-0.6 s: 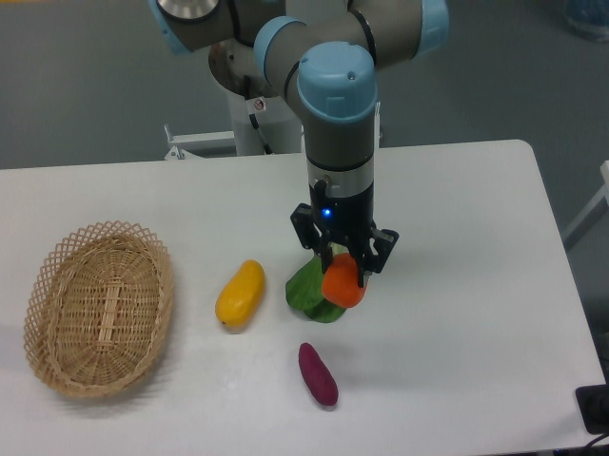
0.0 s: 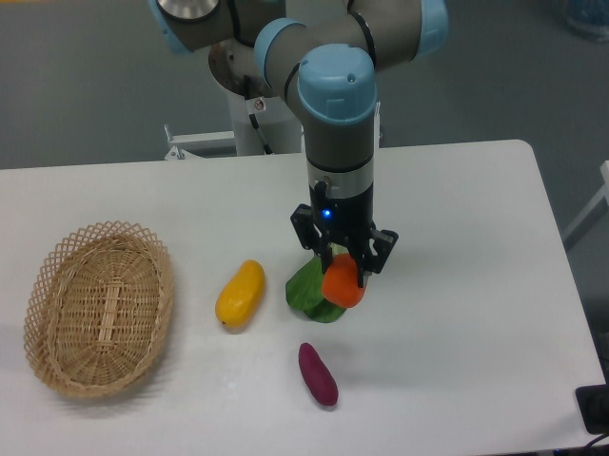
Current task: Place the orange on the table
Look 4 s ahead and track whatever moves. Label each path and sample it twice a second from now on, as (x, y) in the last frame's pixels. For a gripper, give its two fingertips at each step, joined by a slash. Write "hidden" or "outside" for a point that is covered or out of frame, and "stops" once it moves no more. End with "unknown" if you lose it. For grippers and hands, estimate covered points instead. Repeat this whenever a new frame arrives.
orange: (343, 280) (343, 282) (343, 283) (358, 302) (383, 310) stops
gripper: (357, 282)/(331, 272) (359, 282)/(332, 272) (357, 282)/(331, 273) (369, 305)/(344, 296) (395, 311)/(372, 301) (392, 315)/(370, 306) (399, 316)/(368, 303) (409, 316)/(362, 297) (419, 306)/(369, 285)

